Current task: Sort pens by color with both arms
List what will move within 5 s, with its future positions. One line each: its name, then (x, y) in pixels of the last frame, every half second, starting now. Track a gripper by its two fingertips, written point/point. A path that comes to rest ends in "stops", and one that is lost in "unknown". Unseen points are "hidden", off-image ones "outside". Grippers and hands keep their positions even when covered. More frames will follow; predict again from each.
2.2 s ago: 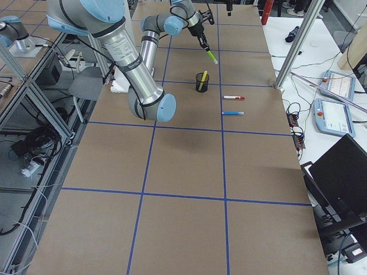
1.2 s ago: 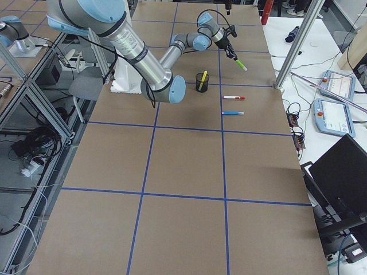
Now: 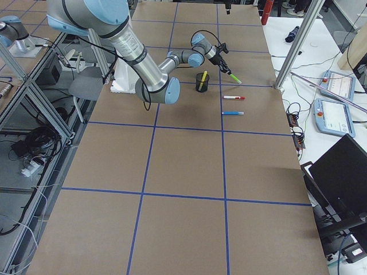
green highlighter pen: (235, 78) (231, 83) (231, 86) (231, 87) (231, 87) hidden (231, 87) stops
robot's left gripper: (230, 9)/(229, 14) (230, 10)/(229, 15) (226, 16)/(226, 21) (218, 31)/(219, 35) (209, 47)/(213, 51) (204, 59)/(209, 64) (205, 66)/(210, 72) (205, 69)/(209, 74) (204, 71)/(207, 75) stops
robot's right gripper: (230, 73)/(231, 74) (230, 72)/(231, 75) (230, 63)/(232, 70) (231, 70)/(233, 80) (232, 91)/(233, 103) (228, 111)/(230, 124) (226, 120)/(228, 134) (225, 122)/(228, 136) stops

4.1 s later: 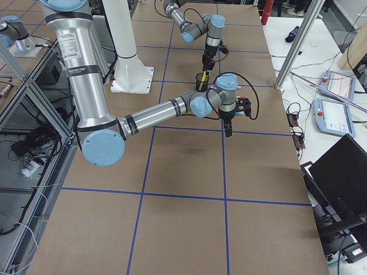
yellow highlighter pen: (203, 80) (203, 80) (203, 80) (203, 80) (204, 71) (215, 65) (227, 59) (239, 53) (241, 58) (238, 64) (235, 69)
robot's left gripper: (204, 72)/(207, 75) (204, 72)/(207, 75) (205, 73)/(206, 75) (206, 72)/(207, 74) (207, 64)/(208, 65) (214, 50)/(215, 50) (231, 42)/(232, 42) (238, 43)/(239, 44) (237, 51)/(237, 52) (237, 57)/(237, 59) (235, 61)/(235, 62)

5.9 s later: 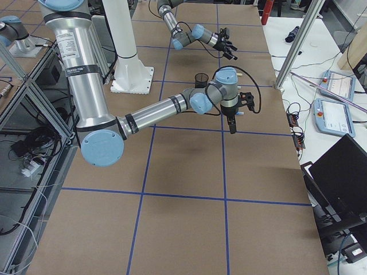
robot's left gripper: (237, 50)/(237, 59) (242, 31)/(241, 40) (234, 8)/(232, 14) outside/(222, 0) outside outside stops
robot's right gripper: (230, 119)/(233, 133) (232, 120)/(235, 134) (238, 129)/(240, 144) (231, 149)/(233, 167) (224, 154)/(225, 172) stops

